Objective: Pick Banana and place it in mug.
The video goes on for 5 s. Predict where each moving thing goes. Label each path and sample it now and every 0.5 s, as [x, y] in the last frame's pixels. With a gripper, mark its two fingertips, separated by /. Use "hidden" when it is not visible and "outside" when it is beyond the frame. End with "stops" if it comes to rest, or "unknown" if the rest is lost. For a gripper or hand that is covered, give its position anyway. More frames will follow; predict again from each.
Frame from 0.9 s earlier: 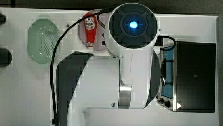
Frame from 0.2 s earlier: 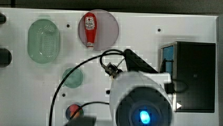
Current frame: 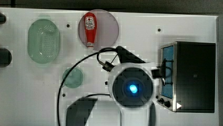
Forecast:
peeled yellow banana: hidden [115, 74] [115, 74] [115, 74] [116, 76] [117, 78] hidden [86, 86] [70, 84] [71, 80] [74, 77]
gripper: [131, 81]/[112, 69] [127, 86]/[111, 86] [126, 75]/[112, 79] [123, 70]/[113, 74] [120, 72]/[114, 75] [124, 82]/[117, 84] [119, 69]/[110, 72] [90, 82]/[81, 84] [68, 82]/[59, 82] [72, 76]/[64, 77] [79, 78]/[63, 78]

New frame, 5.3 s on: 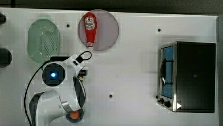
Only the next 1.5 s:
gripper: [81, 73]/[65, 73] [99, 70]/[78, 66] [142, 76]/[120, 64] [147, 86]/[130, 69]

